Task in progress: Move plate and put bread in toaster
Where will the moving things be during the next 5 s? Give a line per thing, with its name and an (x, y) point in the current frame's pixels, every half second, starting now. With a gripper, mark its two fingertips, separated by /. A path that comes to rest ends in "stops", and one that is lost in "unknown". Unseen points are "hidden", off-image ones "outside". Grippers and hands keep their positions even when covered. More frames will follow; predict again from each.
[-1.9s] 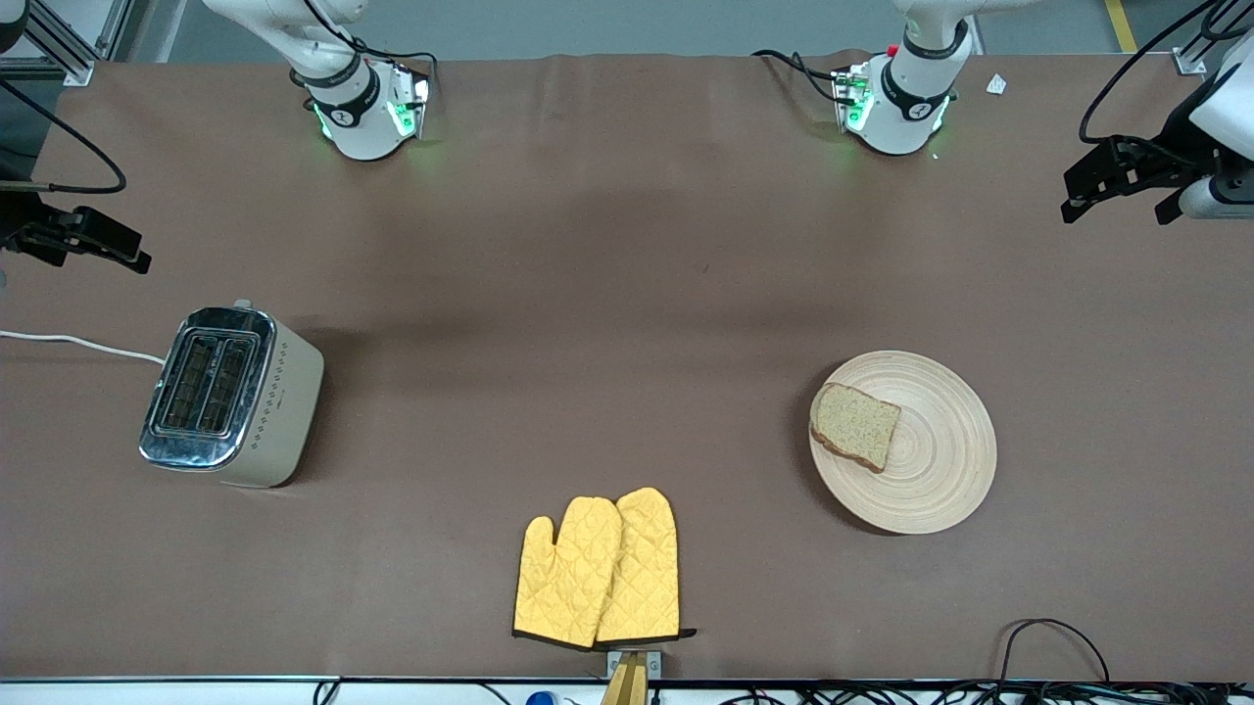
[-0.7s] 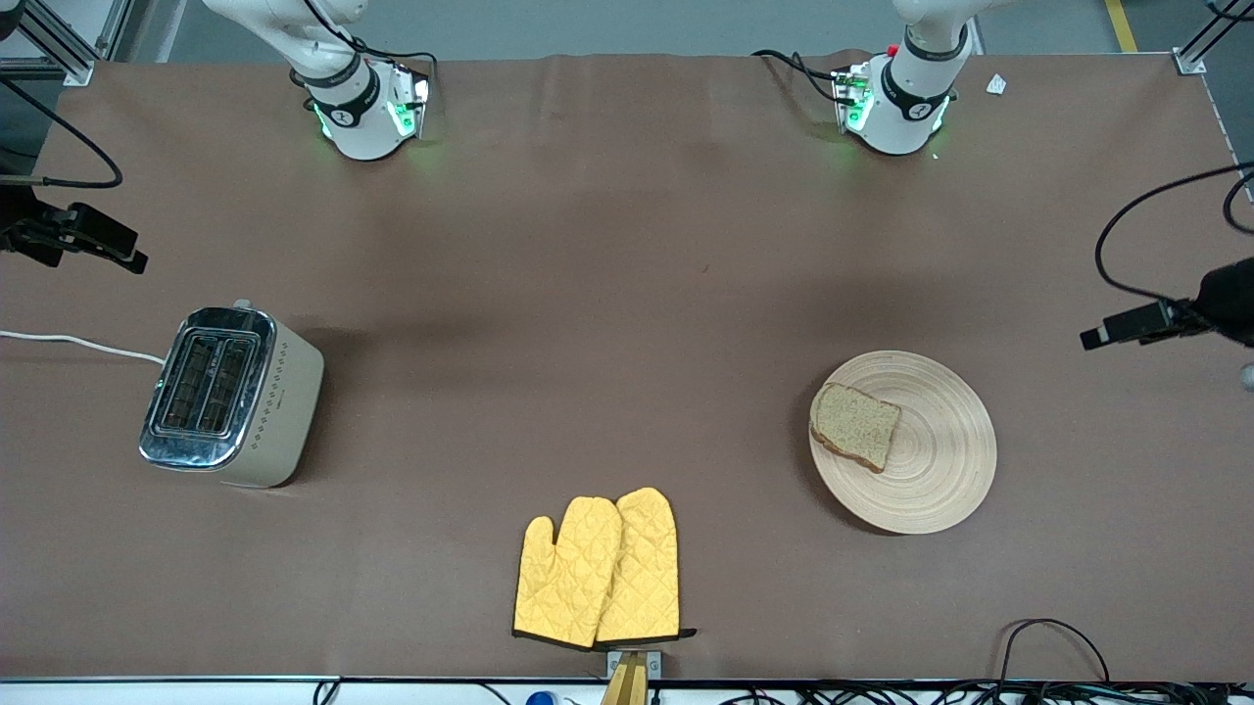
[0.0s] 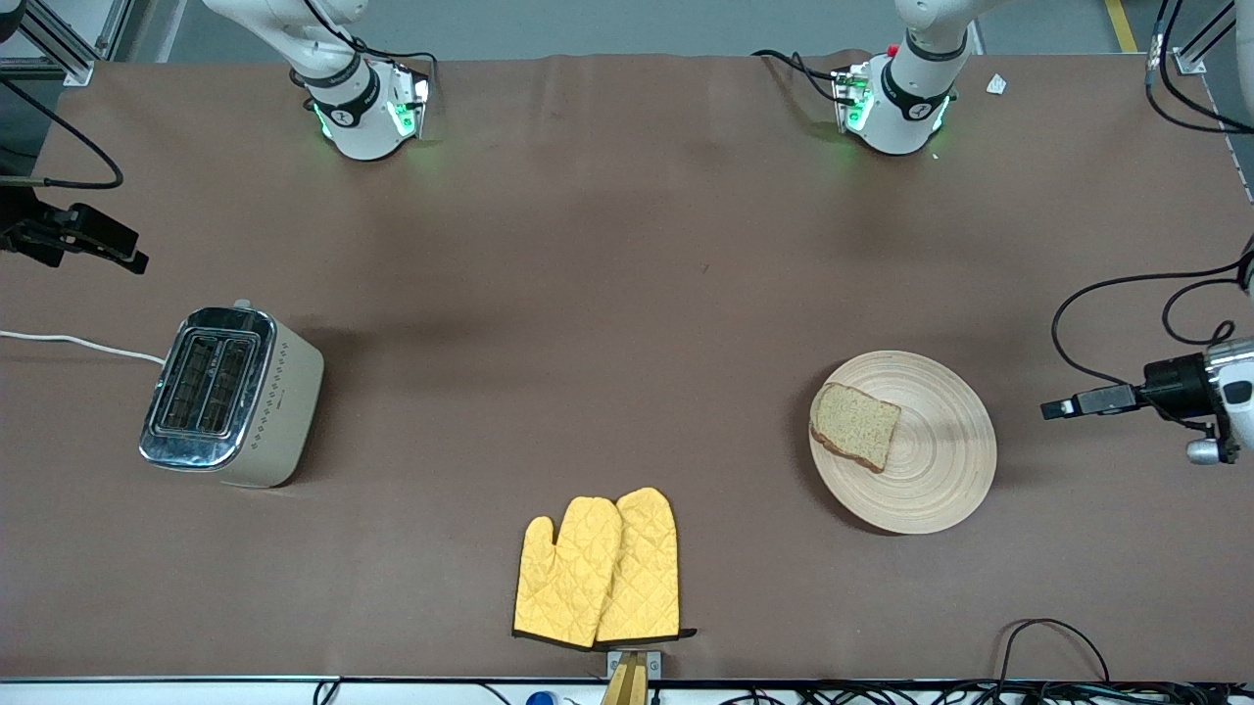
round wooden plate: (903, 443) (903, 443) (903, 443) (903, 443) (903, 443) (895, 442) (858, 430) (774, 405) (700, 388) (658, 377) (634, 367)
slice of bread: (854, 425) (854, 425) (854, 425) (854, 425) (854, 425) (845, 424) (810, 409) (730, 381) (657, 365) (615, 358) (593, 349)
robot's left gripper: (1044, 413)/(1060, 412) (1011, 424)/(1020, 427) (994, 432)/(1002, 435) (983, 432)/(988, 434) (974, 431)/(976, 432) (975, 431)/(976, 432) (936, 426)/(937, 427) (856, 409)/(857, 411) (767, 386)/(769, 388) (727, 372)/(729, 373) (693, 356)/(695, 357)
robot's right gripper: (63, 260)/(142, 266) (63, 260)/(142, 267) (64, 263)/(143, 268) (46, 269)/(128, 275) (62, 273)/(141, 276) (54, 272)/(133, 276) (63, 288)/(139, 292) (60, 292)/(135, 297) (66, 275)/(141, 281) (78, 260)/(152, 266) (147, 282)/(218, 283)

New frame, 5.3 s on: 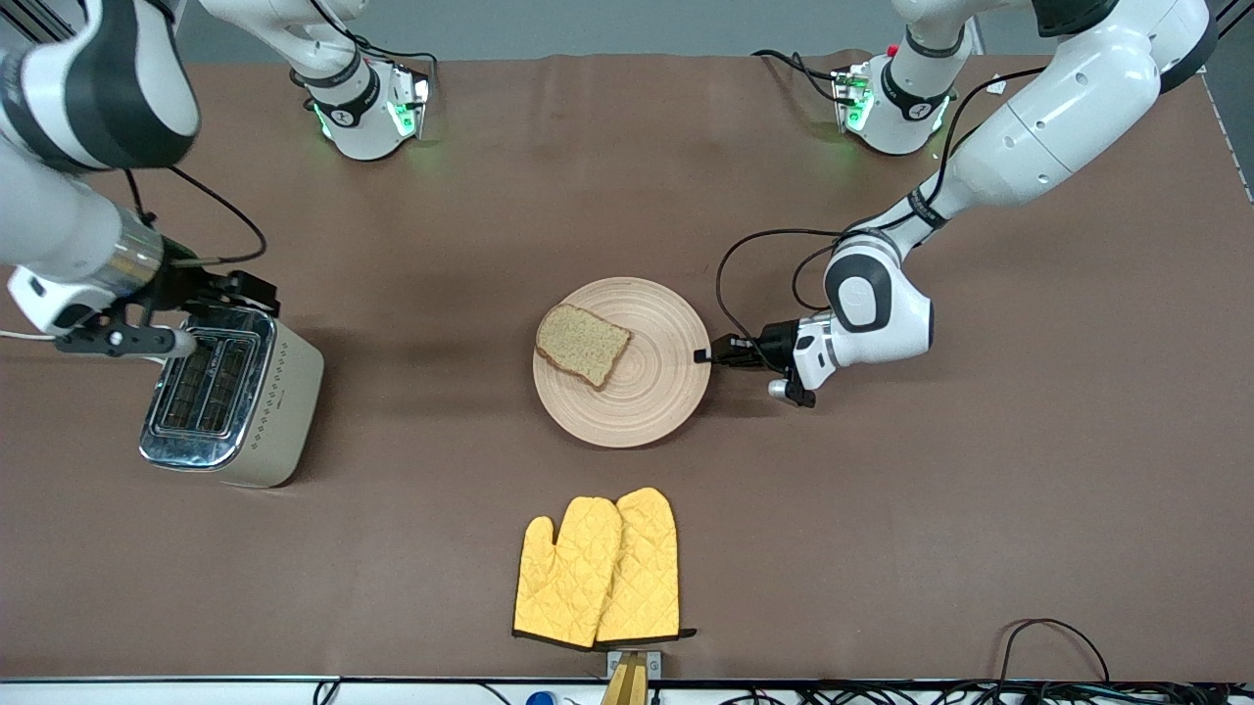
slice of bread: (582, 345) (583, 345) (584, 345) (584, 346) (585, 347) (586, 350) (586, 356) (569, 351) (458, 346) hidden hidden
robot's left gripper: (695, 356)/(699, 358) (735, 386)/(752, 393) (876, 410)/(891, 418) (1008, 383)/(1026, 390) (1082, 341)/(1136, 353) (1086, 292)/(1157, 303) (1091, 274)/(1174, 280) (1079, 237)/(1165, 243) (1057, 196)/(1145, 202) (1052, 197)/(1138, 195) (1042, 203)/(1127, 200)
robot's right gripper: (209, 311)/(274, 311) (296, 331)/(355, 337) (428, 334)/(480, 349) (499, 312)/(545, 333) (520, 316)/(560, 336) (539, 325)/(554, 332) (546, 332)/(548, 333) (535, 325)/(538, 326) (417, 314)/(419, 315) (282, 306)/(285, 307) (106, 311)/(110, 311)

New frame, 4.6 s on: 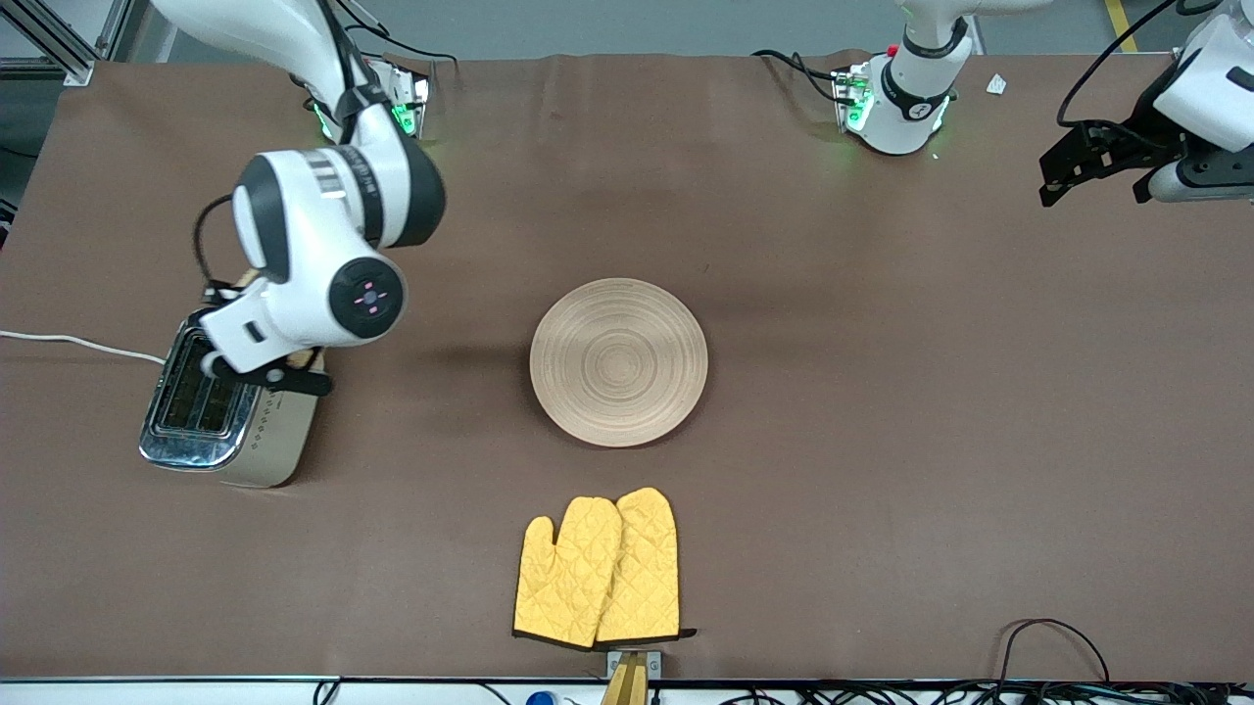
slice of bread: hidden hidden (174, 345) (189, 365) (188, 369) (191, 370) (204, 381) hidden hidden (212, 392) (212, 392)
robot's left gripper: (1046, 199)/(1131, 196) (1042, 206)/(1126, 203) (1046, 217)/(1129, 213) (1045, 225)/(1127, 221) (1036, 246)/(1118, 243) (1035, 246)/(1117, 243) (1036, 246)/(1118, 243) (1025, 251)/(1106, 248) (1012, 289)/(1091, 287) (1021, 291)/(1100, 289) (1028, 291)/(1108, 288)
robot's right gripper: (236, 306)/(239, 307) (90, 314)/(94, 315) (128, 355)/(131, 356) (150, 392)/(154, 391) (149, 392)/(152, 392) (167, 389)/(171, 390) (150, 387)/(190, 395) (195, 383)/(264, 395) (183, 332)/(260, 359) (75, 293)/(154, 327) (5, 300)/(88, 318)

